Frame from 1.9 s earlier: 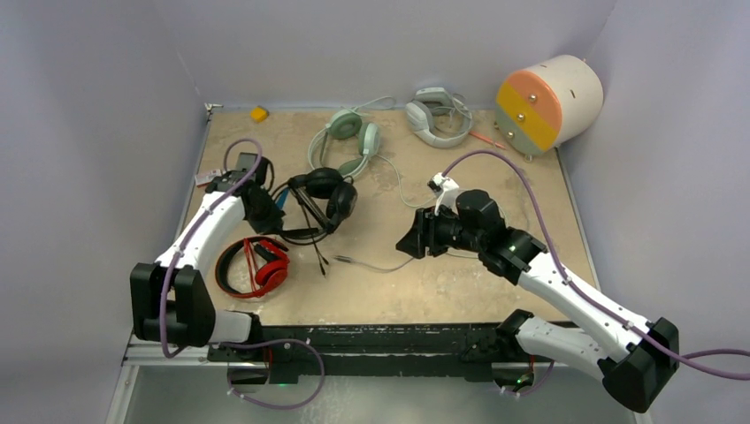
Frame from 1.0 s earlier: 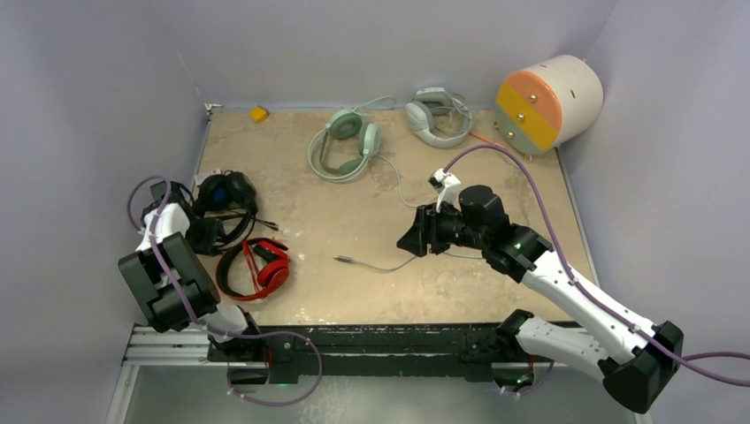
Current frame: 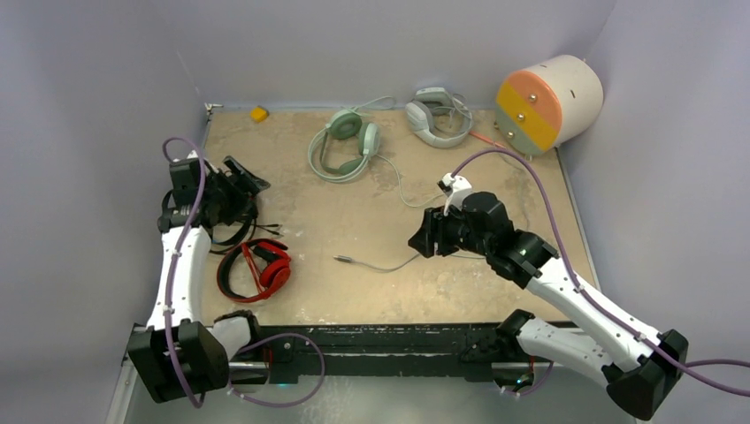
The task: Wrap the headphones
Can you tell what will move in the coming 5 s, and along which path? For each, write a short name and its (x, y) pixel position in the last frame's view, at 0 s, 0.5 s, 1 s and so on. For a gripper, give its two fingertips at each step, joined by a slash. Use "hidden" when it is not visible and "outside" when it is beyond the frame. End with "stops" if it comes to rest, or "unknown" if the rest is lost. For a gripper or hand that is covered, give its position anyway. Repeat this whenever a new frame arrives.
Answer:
mint green headphones: (345, 145) (345, 145) (345, 145) (345, 145) (348, 148) (358, 203) (378, 245) (387, 257) stops
robot's left gripper: (249, 205)/(268, 185) (306, 189)/(327, 172) (301, 177)/(321, 159) (307, 175)/(325, 157) (320, 170)/(321, 169) (319, 216)/(320, 215) (343, 250)/(345, 250) (346, 251)/(348, 252) stops
robot's right gripper: (410, 241)/(426, 235) (422, 240)/(439, 235) (428, 234)/(447, 228) (429, 232)/(448, 227) (434, 235)/(453, 230) (438, 250)/(457, 245) (421, 246)/(453, 237) (417, 249)/(440, 244) (425, 233)/(437, 234) (426, 238)/(429, 239) (426, 238)/(435, 239)

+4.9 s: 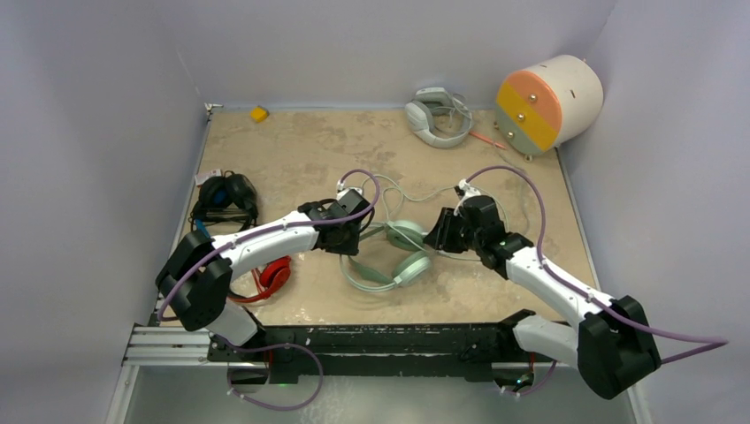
mint green headphones: (386, 257) (383, 257) (382, 258) (382, 258) (384, 257) (384, 257) (383, 257) (385, 256) (376, 243) (373, 244) (373, 250)
robot's left gripper: (342, 249)/(351, 250) (337, 248)/(355, 250) (326, 247)/(357, 248) (323, 250)/(354, 249) (328, 253)/(358, 253) (329, 263)/(353, 262) (335, 263)/(348, 263) (340, 262)/(342, 261) (329, 245)/(332, 244) (294, 217)/(296, 217) (321, 231)/(323, 232)
robot's right gripper: (425, 239)/(434, 240) (425, 236)/(433, 237) (417, 229)/(426, 230) (418, 227)/(420, 227) (421, 228)/(422, 229) (421, 228)/(423, 228) (421, 229)/(423, 229) (422, 229)/(424, 230) (429, 218)/(439, 217) (441, 217)/(461, 213) (428, 226)/(448, 213)

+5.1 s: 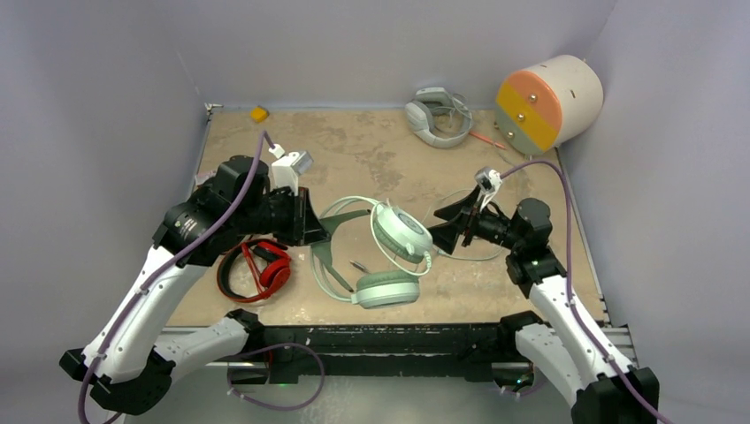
mint green headphones: (373, 252) (376, 258) (374, 249) (369, 227) (368, 219) (376, 160) (351, 146) (353, 160) (368, 199) (380, 235) (389, 251)
robot's left gripper: (329, 235)/(331, 236) (338, 238)/(340, 239) (346, 233)/(347, 233) (329, 216)/(331, 216) (314, 217)/(316, 216) (339, 178)/(340, 177) (305, 157)/(307, 156) (305, 163)/(307, 162) (316, 190)/(318, 190) (334, 218)/(336, 218) (348, 234)/(350, 235)
robot's right gripper: (421, 230)/(434, 212) (424, 252)/(426, 223) (398, 250)/(398, 247) (474, 227)/(474, 227) (467, 233)/(467, 233) (414, 251)/(414, 251) (385, 265)/(385, 264) (371, 260)/(371, 260) (402, 227)/(402, 227) (418, 210)/(420, 209) (415, 203)/(417, 202)

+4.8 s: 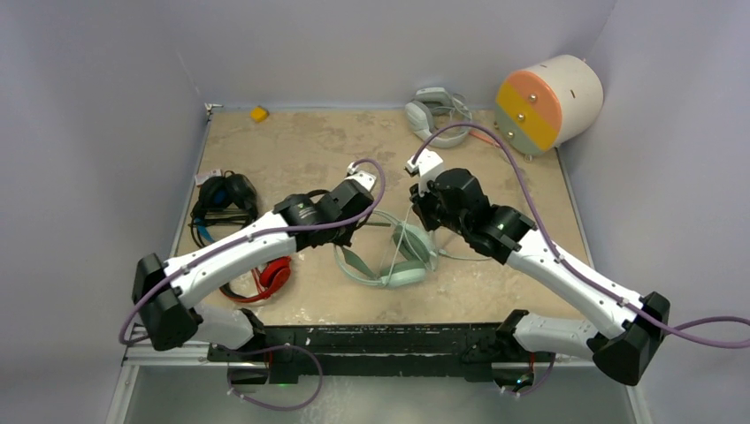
mint green headphones: (386, 249) (396, 253) (397, 262) (387, 232) (372, 184) (355, 182) (344, 198) (345, 208) (352, 217) (356, 222) (361, 231)
robot's left gripper: (342, 231)/(344, 232) (354, 237)/(356, 238) (355, 242)/(357, 243) (347, 212)/(349, 212) (336, 176)/(337, 175) (301, 195)/(303, 194) (294, 200)/(296, 199) (301, 208)/(303, 208) (312, 219)/(314, 219) (315, 223)/(317, 223) (317, 231)/(319, 231)
robot's right gripper: (415, 206)/(417, 204) (418, 202)/(420, 200) (415, 214)/(417, 213) (405, 230)/(407, 229) (380, 267)/(381, 265) (367, 264)/(367, 264) (379, 238)/(380, 237) (371, 225)/(371, 225) (379, 197)/(381, 195) (379, 194)/(381, 191) (392, 190)/(395, 187)

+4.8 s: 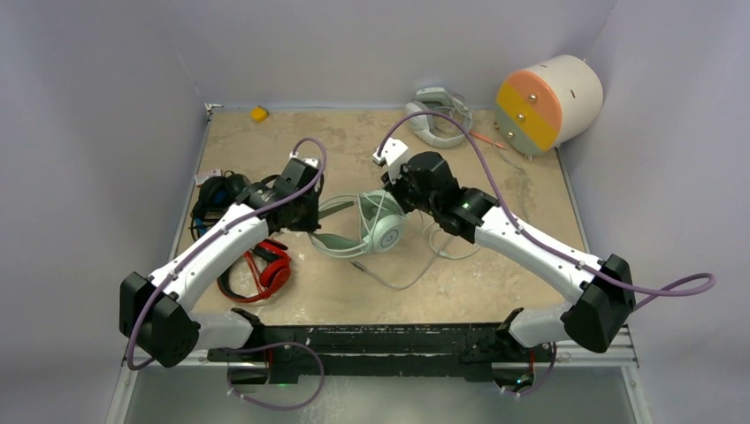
mint green headphones: (357, 224) (369, 245) (378, 255) (387, 241) (394, 209) (394, 190) (390, 183) (384, 153) (362, 162) (354, 173) (352, 180)
robot's left gripper: (314, 227)/(316, 227) (322, 240)/(324, 240) (333, 247)/(335, 247) (343, 229)/(345, 229) (347, 188)/(348, 188) (343, 177)/(345, 177) (337, 174)/(339, 173) (343, 161)/(345, 160) (320, 162)/(322, 161) (309, 185)/(311, 184) (304, 192)/(306, 191)
robot's right gripper: (392, 189)/(395, 186) (389, 190)/(392, 186) (396, 195)/(399, 194) (393, 217)/(395, 216) (391, 227)/(396, 224) (397, 226)/(409, 215) (391, 220)/(405, 205) (374, 218)/(374, 217) (361, 265)/(361, 265) (346, 265)/(347, 264) (344, 254)/(346, 251)

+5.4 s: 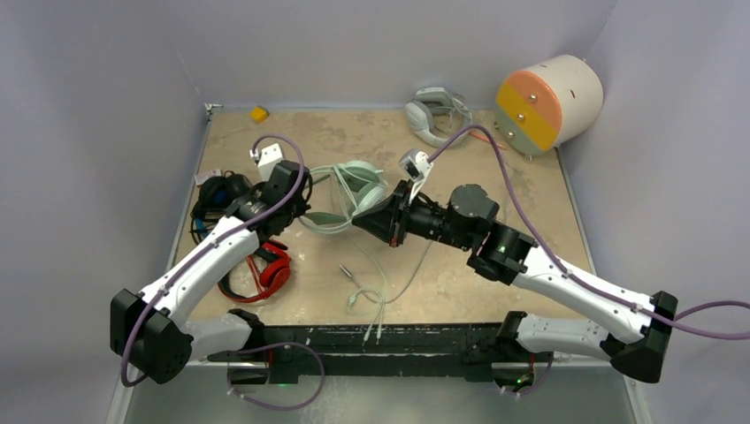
mint green headphones: (343, 197) (346, 193) (353, 180) (354, 177) (348, 175) (346, 190) (357, 212) (365, 228) (369, 244) (377, 263) (393, 265)
robot's left gripper: (294, 202)/(296, 202) (295, 204)/(298, 204) (303, 186)/(305, 185) (304, 187)/(306, 186) (296, 181)/(298, 180) (283, 186)/(285, 186) (314, 208)/(316, 208) (326, 219)/(328, 219) (326, 226)/(328, 227) (339, 238)/(340, 239) (359, 239)/(360, 240)
robot's right gripper: (353, 218)/(353, 218) (380, 245)/(389, 237) (386, 270)/(411, 253) (374, 261)/(393, 249) (356, 271)/(356, 271) (366, 256)/(366, 256) (378, 225)/(379, 224) (399, 207)/(402, 204) (406, 202)/(412, 197) (413, 196)/(419, 193) (418, 205)/(424, 202)

